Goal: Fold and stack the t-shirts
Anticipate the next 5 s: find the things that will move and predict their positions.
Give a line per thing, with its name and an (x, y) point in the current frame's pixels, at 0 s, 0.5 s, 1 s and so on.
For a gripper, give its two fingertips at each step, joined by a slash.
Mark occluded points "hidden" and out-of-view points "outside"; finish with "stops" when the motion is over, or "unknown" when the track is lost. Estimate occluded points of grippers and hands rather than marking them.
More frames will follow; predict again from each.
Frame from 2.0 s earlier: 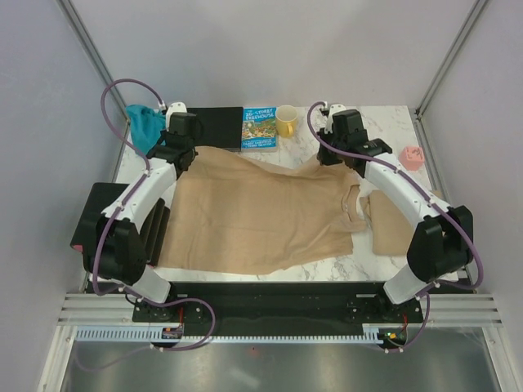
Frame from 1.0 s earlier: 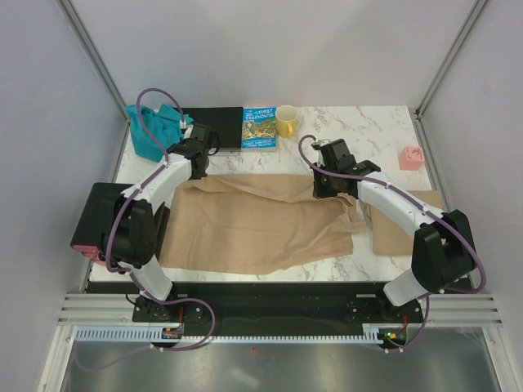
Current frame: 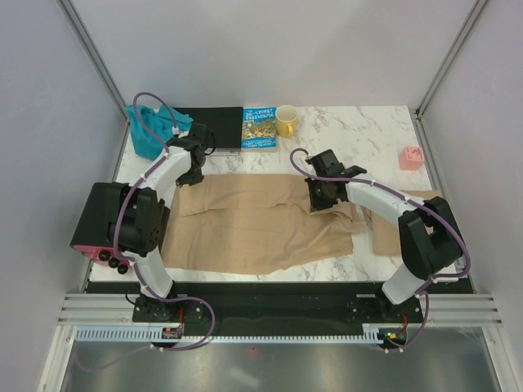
tan t-shirt: (260, 223) (260, 223) (260, 223) (260, 223) (265, 219) (268, 214) (272, 209) stops
robot's left gripper: (181, 185)/(189, 184) (189, 182)/(197, 180) (202, 185)/(210, 183) (216, 183)/(216, 183) (219, 183)/(219, 183) (218, 180)/(218, 180) (209, 176)/(209, 176) (209, 176)/(209, 176) (205, 179)/(205, 179) (203, 181)/(203, 181) (200, 181)/(200, 181)
robot's right gripper: (311, 209)/(311, 209) (313, 203)/(318, 202) (315, 195)/(323, 194) (319, 176)/(319, 176) (333, 173)/(333, 173) (336, 169)/(336, 169) (344, 165)/(344, 165) (339, 157)/(339, 157) (346, 159)/(346, 159) (356, 158)/(356, 158) (355, 162)/(355, 162)

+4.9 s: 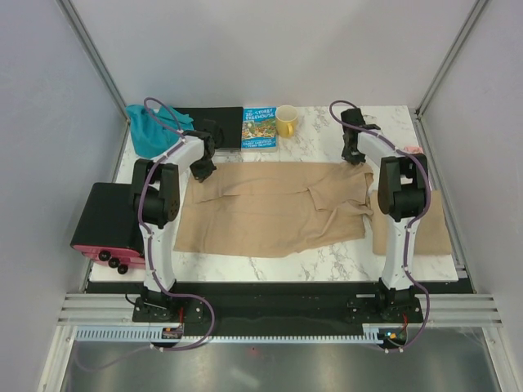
tan t-shirt: (271, 208) (271, 208) (271, 207) (269, 202) (267, 202) (267, 202) (267, 202) (267, 202) (267, 202) (267, 201) (261, 198)
robot's left gripper: (200, 181)/(200, 181) (200, 181)/(200, 181) (198, 182)/(198, 182) (195, 178)/(195, 178) (191, 166)/(197, 163) (189, 166)/(197, 162) (193, 177)/(202, 173) stops
robot's right gripper: (355, 163)/(355, 163) (357, 163)/(357, 163) (357, 161)/(357, 161) (350, 152)/(350, 152) (353, 134)/(359, 136) (338, 166)/(348, 168) (345, 211)/(356, 213) (346, 225)/(360, 228) (343, 226)/(354, 229) (347, 225)/(347, 225) (341, 192)/(341, 192)

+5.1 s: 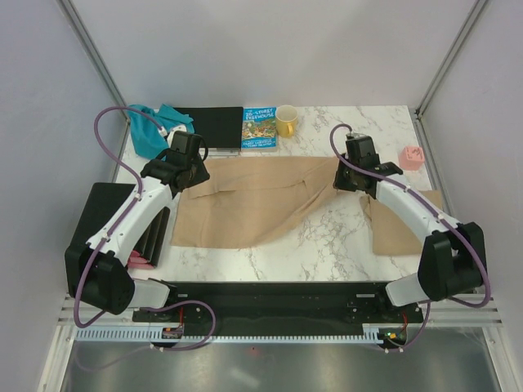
robot's left gripper: (196, 178)/(204, 175) (197, 179)/(205, 176) (198, 180)/(206, 177) (199, 180)/(206, 177) (199, 180)/(206, 177) (199, 180)/(206, 177) (200, 180)/(207, 177) (199, 180)/(207, 178) (193, 209)/(202, 205) (189, 229)/(199, 224) (185, 238)/(196, 233)
robot's right gripper: (335, 184)/(335, 184) (309, 164)/(314, 165) (317, 172)/(330, 173) (319, 191)/(332, 192) (320, 193)/(331, 194) (323, 199)/(335, 200) (324, 201)/(332, 201) (326, 201)/(326, 201) (332, 191)/(332, 191) (337, 190)/(337, 190) (342, 189)/(342, 189)

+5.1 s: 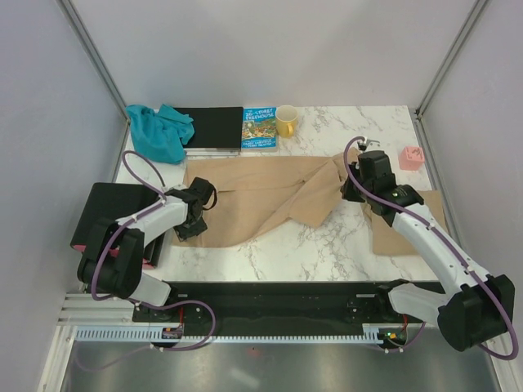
robot's left gripper: (185, 239)/(195, 234) (184, 239)/(194, 233) (183, 246)/(193, 240) (191, 240)/(192, 240) (185, 244)/(193, 240) (185, 243)/(194, 238) (188, 239)/(197, 234) (194, 235)/(195, 235) (195, 235)/(195, 235) (192, 231)/(192, 231) (197, 214)/(197, 214)
robot's right gripper: (343, 189)/(343, 189) (343, 184)/(343, 184) (343, 184)/(343, 184) (342, 183)/(342, 183) (343, 181)/(343, 181) (343, 181)/(343, 181) (343, 180)/(343, 180) (343, 180)/(343, 180) (344, 179)/(344, 179) (348, 177)/(348, 177) (348, 173)/(348, 173)

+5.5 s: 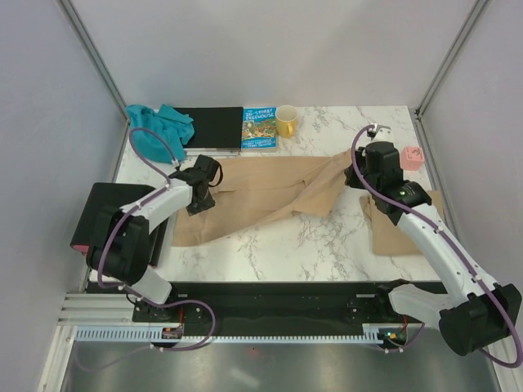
robot's left gripper: (196, 211)/(205, 208) (187, 223)/(197, 219) (185, 241)/(195, 236) (183, 244)/(193, 240) (181, 247)/(191, 242) (179, 246)/(189, 240) (188, 239)/(190, 238) (188, 240)/(190, 239) (185, 240)/(189, 237) (185, 244)/(192, 240) (192, 238)/(192, 238)
robot's right gripper: (347, 171)/(347, 171) (346, 169)/(346, 169) (346, 168)/(346, 168) (345, 169)/(345, 169) (343, 168)/(343, 168) (346, 167)/(346, 167) (347, 163)/(347, 163) (348, 162)/(348, 162) (350, 159)/(350, 159) stops

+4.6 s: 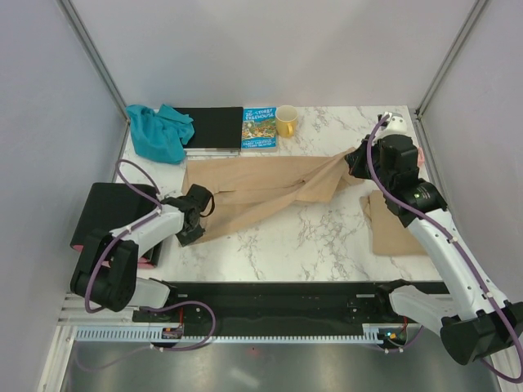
tan t-shirt: (264, 189) (264, 189) (264, 189) (264, 189) (265, 189) (265, 189) (265, 189) (266, 187) (271, 186) (278, 188) (279, 197)
robot's left gripper: (187, 242)/(191, 240) (192, 238)/(192, 238) (192, 234)/(193, 234) (188, 238)/(196, 234) (190, 236)/(199, 232) (198, 232)/(198, 232) (197, 233)/(197, 233) (195, 218)/(195, 218) (188, 198)/(188, 198) (186, 198)/(186, 198) (189, 209)/(189, 209)
robot's right gripper: (348, 156)/(348, 156) (347, 156)/(347, 156) (346, 156)/(346, 156) (345, 156)/(345, 156) (345, 156)/(345, 156) (346, 156)/(346, 156) (346, 156)/(346, 156) (347, 156)/(347, 156) (352, 161)/(352, 161) (368, 193)/(368, 193) (365, 230)/(365, 230)

